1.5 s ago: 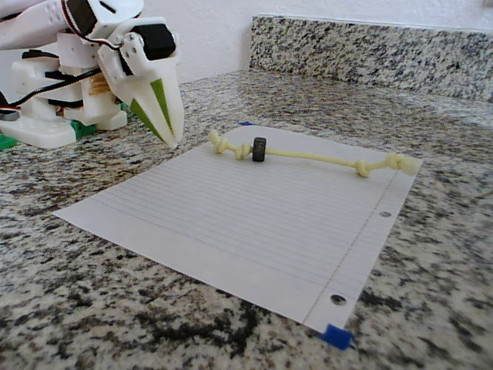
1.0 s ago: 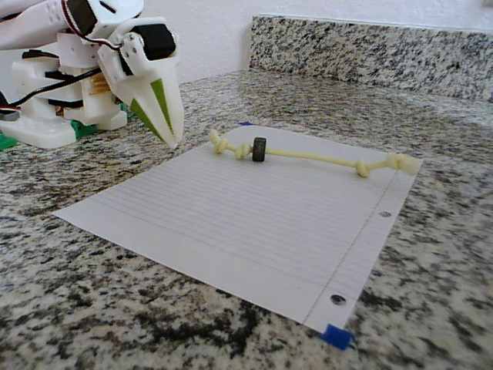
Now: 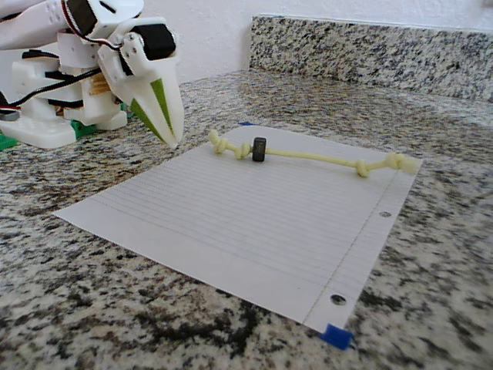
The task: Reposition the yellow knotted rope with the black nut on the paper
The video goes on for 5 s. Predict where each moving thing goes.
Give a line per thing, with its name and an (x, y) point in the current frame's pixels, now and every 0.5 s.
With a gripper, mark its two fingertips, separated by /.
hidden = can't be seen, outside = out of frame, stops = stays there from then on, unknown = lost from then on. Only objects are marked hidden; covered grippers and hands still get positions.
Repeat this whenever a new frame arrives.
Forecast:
yellow knotted rope: (313, 156) (313, 156) (313, 156) (313, 156) (313, 156) (313, 156) (313, 156) (318, 154) (324, 153) (286, 169) (249, 186)
black hex nut: (260, 150) (260, 150) (260, 150) (260, 150) (260, 150) (260, 150) (260, 150) (265, 148) (270, 146) (250, 160) (230, 175)
white and green gripper: (173, 148)/(178, 143) (191, 134)/(200, 129) (210, 121)/(222, 114) (218, 118)/(233, 111) (211, 131)/(229, 124) (208, 143)/(229, 135) (213, 152)/(235, 143) (220, 143)/(240, 136) (226, 135)/(245, 129) (210, 124)/(229, 118) (193, 114)/(212, 107)

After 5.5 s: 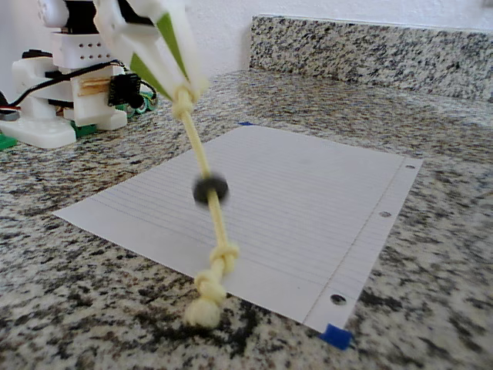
yellow knotted rope: (211, 202) (197, 187) (184, 171) (183, 163) (200, 165) (204, 169) (203, 173) (209, 172) (215, 171) stops
black hex nut: (210, 190) (195, 195) (179, 200) (177, 201) (194, 195) (200, 192) (201, 191) (208, 188) (214, 185) stops
white and green gripper: (177, 103)/(196, 96) (182, 89)/(200, 77) (187, 74)/(205, 59) (198, 74)/(216, 58) (220, 96)/(236, 82) (229, 112)/(245, 102) (232, 120)/(247, 114) (240, 114)/(256, 104) (248, 109)/(264, 94) (227, 123)/(240, 113) (187, 152)/(193, 152)

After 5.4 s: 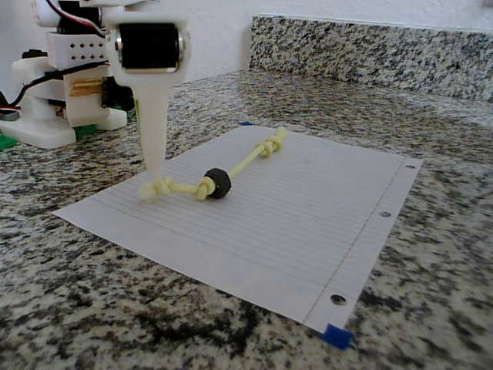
black hex nut: (217, 183) (217, 183) (217, 183) (217, 183) (215, 183) (212, 182) (211, 180) stops
white and green gripper: (155, 174)/(155, 183) (162, 186)/(171, 197) (167, 187)/(177, 199) (163, 190)/(172, 205) (164, 191)/(172, 204) (167, 192)/(175, 200) (170, 192)/(181, 207) (170, 192)/(182, 211) (168, 192)/(178, 209) (165, 192)/(174, 207) (159, 191)/(166, 203)

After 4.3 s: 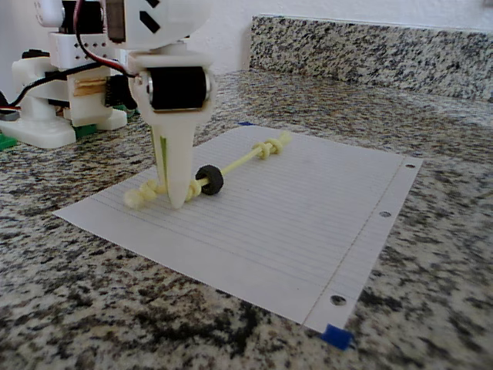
yellow knotted rope: (210, 173) (210, 173) (210, 172) (210, 171) (156, 158) (102, 144) (102, 138) (138, 137) (173, 136) (191, 139) (197, 145)
black hex nut: (210, 180) (209, 179) (207, 179) (206, 179) (154, 190) (101, 202) (98, 203) (128, 198) (158, 193) (174, 189) (183, 186)
white and green gripper: (167, 192)/(176, 208) (162, 191)/(169, 205) (156, 191)/(162, 201) (150, 190)/(155, 197) outside outside outside outside (238, 37)/(249, 40) (240, 49)/(250, 52) (244, 68)/(253, 72)

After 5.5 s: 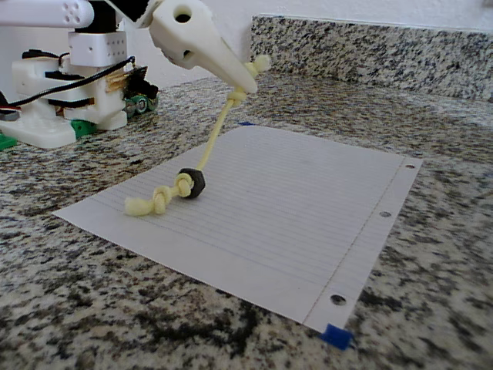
yellow knotted rope: (203, 150) (205, 160) (208, 170) (210, 176) stops
white and green gripper: (248, 88)/(256, 92) (256, 84)/(262, 84) (265, 80)/(269, 76) (258, 86)/(262, 80) (230, 107)/(235, 102) (202, 127)/(207, 123) (188, 138)/(194, 134) (183, 141)/(189, 137) (179, 144)/(185, 140) stops

